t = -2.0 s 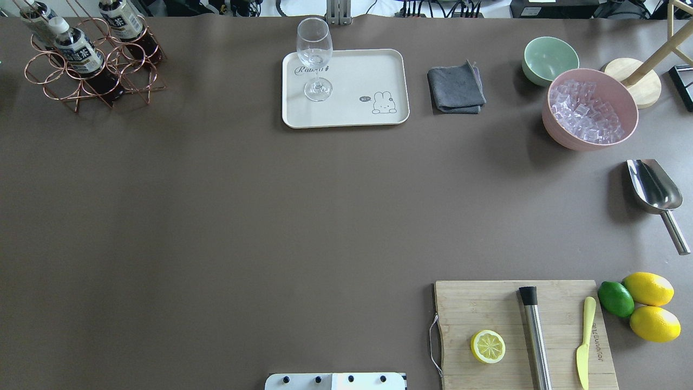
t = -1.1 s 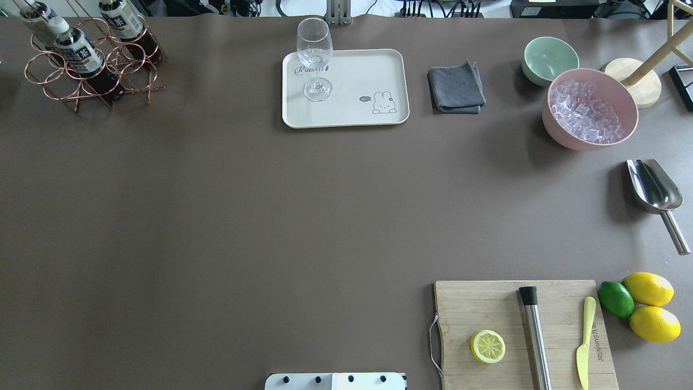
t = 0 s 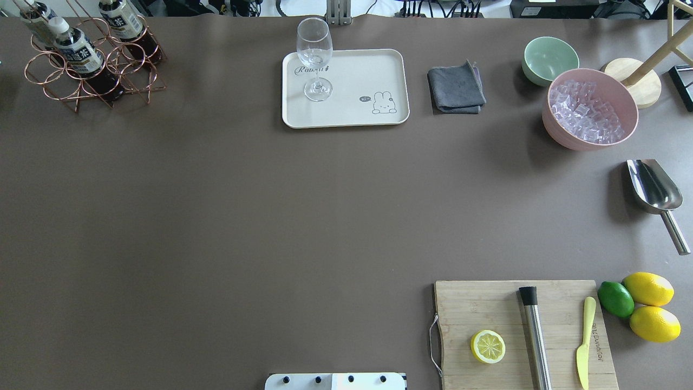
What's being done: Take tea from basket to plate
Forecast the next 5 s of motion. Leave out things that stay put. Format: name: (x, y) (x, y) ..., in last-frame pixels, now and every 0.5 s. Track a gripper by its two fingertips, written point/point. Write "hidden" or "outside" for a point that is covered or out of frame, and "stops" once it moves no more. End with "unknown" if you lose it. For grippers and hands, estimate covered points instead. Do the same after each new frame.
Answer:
tea bottle with white cap: (52, 31) (52, 31) (52, 31) (52, 31) (52, 31) (52, 31) (52, 31) (52, 31) (52, 31) (48, 28) (38, 21)

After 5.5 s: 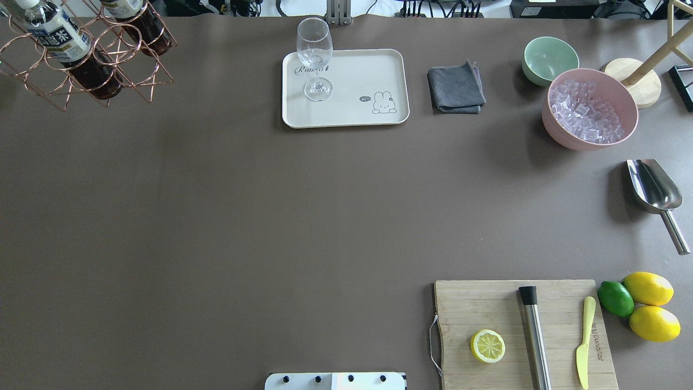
copper wire basket: (84, 51) (80, 85) (76, 119) (107, 153) (204, 191) (285, 223) (304, 239) (327, 239) stops
tea bottle with white cap: (136, 16) (127, 42) (118, 67) (146, 99) (247, 146) (330, 186) (352, 204) (372, 205) stops
tea bottle with white cap: (70, 48) (63, 84) (56, 120) (87, 158) (195, 201) (284, 237) (303, 251) (325, 253) (326, 258) stops
tea bottle with white cap: (30, 15) hidden hidden hidden hidden (235, 199) (257, 210) (282, 211) stops
robot's left gripper: outside outside outside (58, 38)/(59, 51) (198, 100)/(199, 113) (274, 149)/(276, 161) (305, 165)/(307, 177) (323, 172)/(324, 184) stops
robot's right gripper: outside outside outside outside outside (673, 163)/outside (587, 147)/(625, 144) (490, 135)/(533, 139) (419, 147)/(465, 159) (384, 156)/(430, 169) (364, 171)/(406, 182)

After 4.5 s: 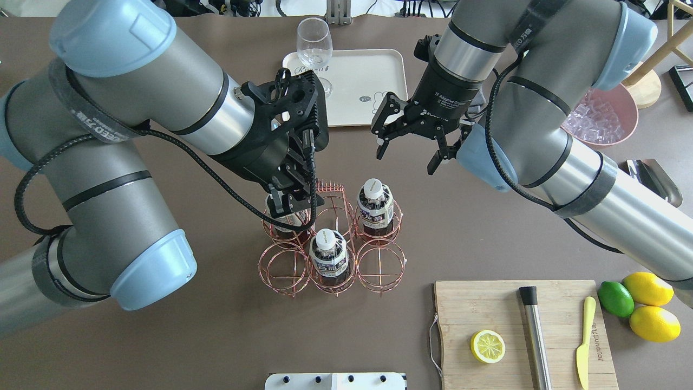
copper wire basket: (331, 242) (331, 242) (331, 242) (331, 242) (332, 241) (336, 241) (336, 241) (337, 236) (324, 216) (267, 164) (143, 126)
tea bottle with white cap: (376, 209) (376, 209) (376, 209) (375, 209) (376, 205) (380, 192) (380, 148) (380, 94) (393, 73) (393, 64) (384, 62)
tea bottle with white cap: (330, 258) (329, 257) (330, 257) (330, 257) (331, 256) (334, 255) (334, 255) (334, 249) (320, 233) (259, 179) (135, 138)
tea bottle with white cap: (287, 213) (287, 213) (287, 213) (287, 213) (287, 214) (287, 214) (287, 215) (287, 211) (271, 193) (204, 143) (78, 111)
robot's left gripper: (326, 175)/(328, 187) (326, 174)/(327, 186) (327, 174)/(328, 187) (328, 176)/(330, 188) (329, 176)/(330, 189) (329, 177)/(330, 189) (328, 177)/(329, 189) (328, 176)/(329, 188) (311, 151)/(313, 164) (224, 89)/(227, 101) (74, 39)/(78, 51)
robot's right gripper: (382, 156)/(428, 169) (364, 171)/(405, 183) (359, 181)/(393, 189) (356, 187)/(384, 193) (361, 190)/(379, 194) (368, 169)/(387, 175) (372, 118)/(392, 128) (368, 57)/(386, 67) (389, 42)/(405, 49) (390, 39)/(405, 46) (380, 40)/(395, 44)

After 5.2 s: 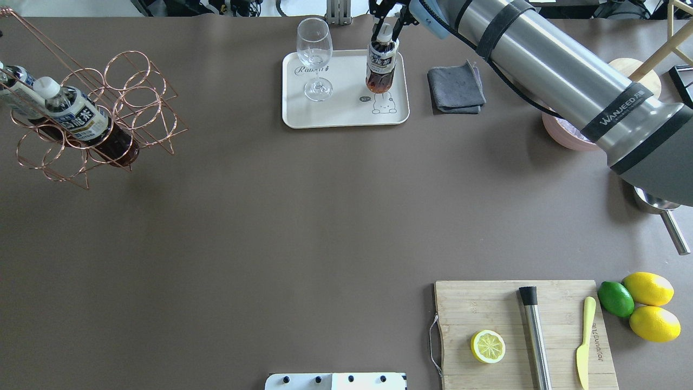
copper wire basket: (95, 113) (78, 84) (76, 57) (92, 41) (102, 46) (111, 53) (112, 56) stops
tea bottle with white cap: (89, 122) (64, 88) (61, 58) (82, 41) (92, 45) (100, 53) (102, 56) stops
tea bottle with white cap: (30, 100) (15, 68) (19, 37) (46, 16) (59, 18) (67, 22) stops
robot's left gripper: (28, 26)/(32, 37) outside outside outside outside outside outside outside outside outside outside
robot's right gripper: (375, 40)/(391, 44) (369, 41)/(384, 44) (368, 43)/(384, 46) (367, 39)/(390, 43) (375, 30)/(401, 34) (415, 45)/(445, 46) (498, 85)/(532, 83) (588, 152)/(632, 142) (661, 184)/outside outside outside

